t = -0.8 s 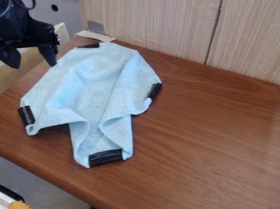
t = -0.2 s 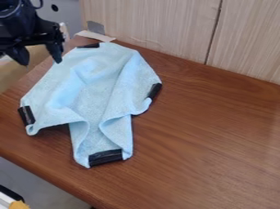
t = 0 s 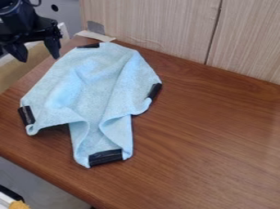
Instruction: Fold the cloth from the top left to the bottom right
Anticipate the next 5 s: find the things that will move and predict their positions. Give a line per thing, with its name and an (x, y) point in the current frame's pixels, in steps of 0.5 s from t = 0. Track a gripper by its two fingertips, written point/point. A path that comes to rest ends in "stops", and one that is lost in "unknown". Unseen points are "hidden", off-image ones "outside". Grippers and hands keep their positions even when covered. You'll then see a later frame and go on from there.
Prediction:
light blue cloth with black tape: (93, 97) (93, 97) (93, 97) (92, 97) (90, 98) (86, 98) (81, 98) (88, 105) (94, 114) (98, 122) (95, 126)
black robot gripper: (24, 62)/(57, 59) (32, 65)/(62, 64) (40, 68)/(65, 68) (49, 70)/(66, 71) (50, 72)/(61, 72) (48, 65)/(55, 65) (53, 45)/(61, 45) (73, 52)/(81, 53) (74, 93)/(82, 95) (70, 137)/(78, 140) (63, 150)/(78, 155)

